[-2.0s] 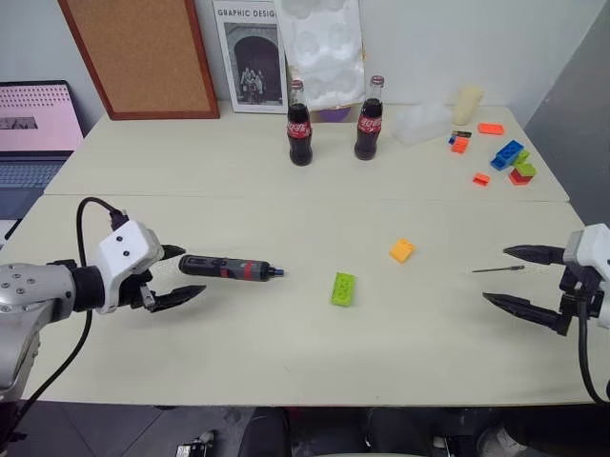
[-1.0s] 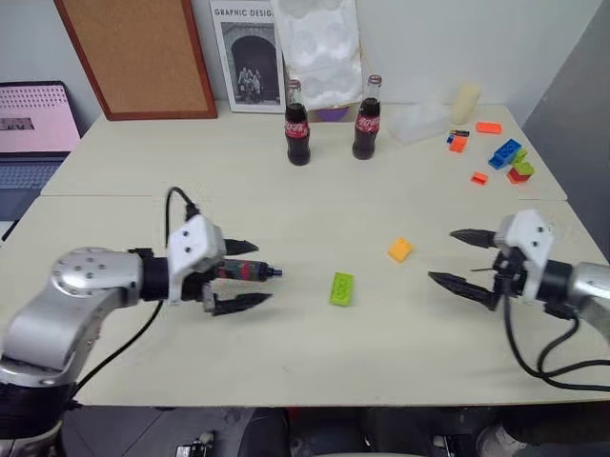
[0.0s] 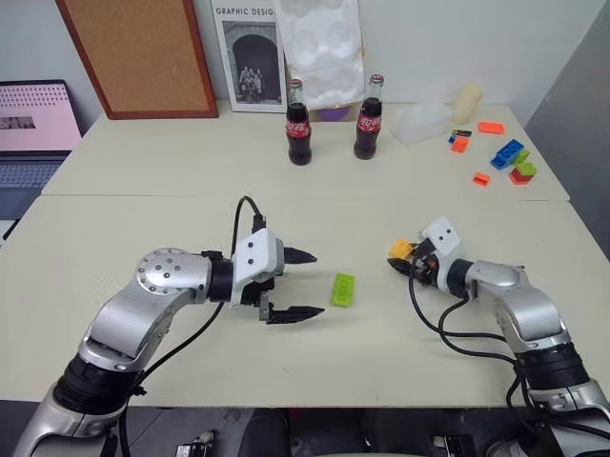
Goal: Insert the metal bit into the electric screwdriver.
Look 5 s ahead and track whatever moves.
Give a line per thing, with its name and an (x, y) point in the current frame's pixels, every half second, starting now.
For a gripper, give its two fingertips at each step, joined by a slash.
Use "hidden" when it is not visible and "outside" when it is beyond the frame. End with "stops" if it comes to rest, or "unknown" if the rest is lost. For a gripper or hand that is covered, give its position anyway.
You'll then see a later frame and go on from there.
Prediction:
yellow toy brick: (401, 250) (450, 262) (512, 276) (534, 279) (539, 284) (540, 285) (540, 285) (549, 290) (537, 281) stops
green toy brick: (343, 288) (341, 289) (338, 290) (335, 289) (339, 289) (339, 289) (349, 280) (467, 273) (578, 296) (555, 308) (553, 306)
left gripper: (317, 260)/(325, 309) (359, 258)/(365, 310) (410, 255)/(413, 311) (382, 233)/(389, 285) (277, 265)/(277, 314) (284, 275)/(281, 327) (295, 272)/(292, 325) (365, 260)/(362, 316) (433, 270)/(423, 330) (431, 268)/(421, 327) (369, 232)/(366, 284)
right gripper: (408, 244)/(387, 260) (456, 256)/(438, 267) (516, 268)/(499, 276) (553, 268)/(532, 252) (384, 275)/(367, 318) (335, 276)/(334, 321) (340, 277)/(341, 289) (457, 266)/(453, 277) (575, 287)/(566, 301) (566, 288)/(541, 313) (563, 285)/(526, 320)

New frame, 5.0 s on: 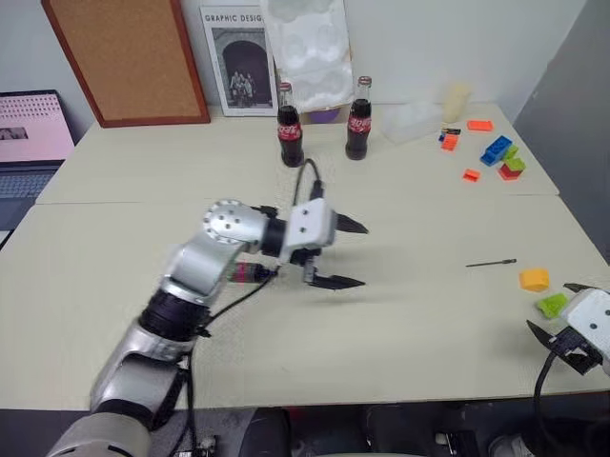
yellow toy brick: (535, 279) (538, 282) (541, 284) (543, 286) (545, 287) (546, 288) hidden hidden hidden hidden hidden
black electric screwdriver: (223, 271) (225, 270) (227, 269) (230, 268) (238, 265) (245, 262) (264, 257) (351, 199) (343, 223) (319, 235) (316, 236)
thin metal bit: (492, 263) (494, 265) (497, 267) (498, 268) hidden hidden (502, 270) (498, 268) stops
left gripper: (369, 232)/(366, 284) (327, 241)/(324, 287) (285, 250)/(282, 291) (261, 255)/(260, 290) (270, 256)/(270, 280) (278, 256)/(279, 272) (296, 245)/(299, 260) (372, 168)/(385, 188) (355, 191)/(369, 204) (320, 206)/(335, 221) (316, 208)/(331, 222)
right gripper: (563, 285)/(526, 320) (505, 285)/(478, 328) (447, 286)/(429, 335) (411, 286)/(398, 339) (410, 277)/(398, 332) (412, 266)/(400, 324) (417, 258)/(406, 319) (447, 230)/(431, 288) (426, 226)/(409, 283) (417, 228)/(400, 283) (426, 225)/(409, 278)

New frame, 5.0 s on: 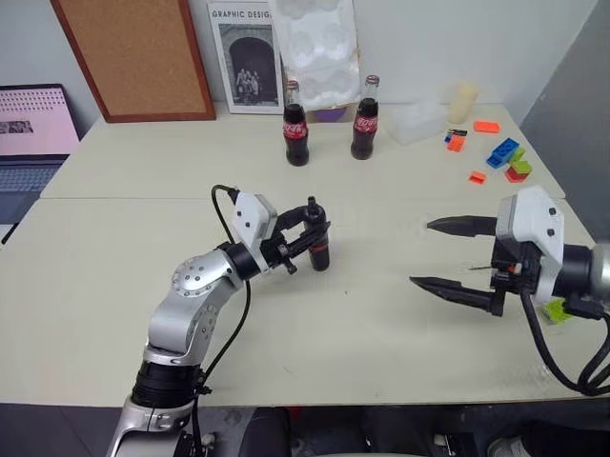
black electric screwdriver: (316, 236) (331, 237) (333, 238) (336, 240) (335, 238) (330, 240) stops
thin metal bit: (496, 267) (496, 267) (493, 269) (490, 272) (463, 252) (402, 200) (365, 171) (335, 162) (332, 167) (332, 172) (332, 175)
left gripper: (316, 208)/(331, 222) (333, 208)/(348, 224) (337, 210)/(353, 226) (341, 211)/(356, 228) (339, 209)/(355, 226) (332, 210)/(347, 227) stops
right gripper: (426, 225)/(409, 278) (478, 247)/(483, 288) (489, 259)/(494, 287) (492, 265)/(492, 279) (466, 250)/(464, 255) (402, 206)/(400, 211) (364, 181)/(362, 185) (335, 173)/(331, 176) (332, 176)/(328, 179) (332, 179)/(328, 183) (332, 182)/(328, 186)

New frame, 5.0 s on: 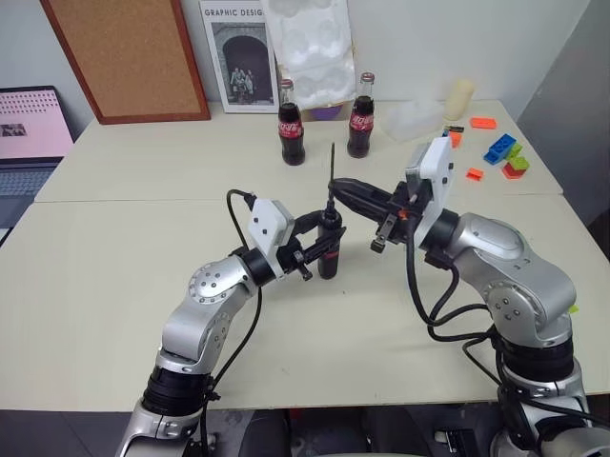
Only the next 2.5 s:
black electric screwdriver: (329, 241) (331, 242) (331, 241) (315, 234) (255, 225) (232, 223)
thin metal bit: (332, 175) (336, 177) (336, 174) (331, 176) (308, 216) (298, 232)
left gripper: (332, 212)/(347, 228) (334, 213)/(349, 229) (334, 212)/(349, 228) (321, 208)/(334, 224) (278, 215)/(281, 231) (260, 219)/(260, 235)
right gripper: (332, 182)/(328, 186) (335, 191)/(331, 195) (349, 177)/(336, 191) (367, 170)/(345, 197) (364, 207)/(345, 249) (360, 226)/(345, 273)

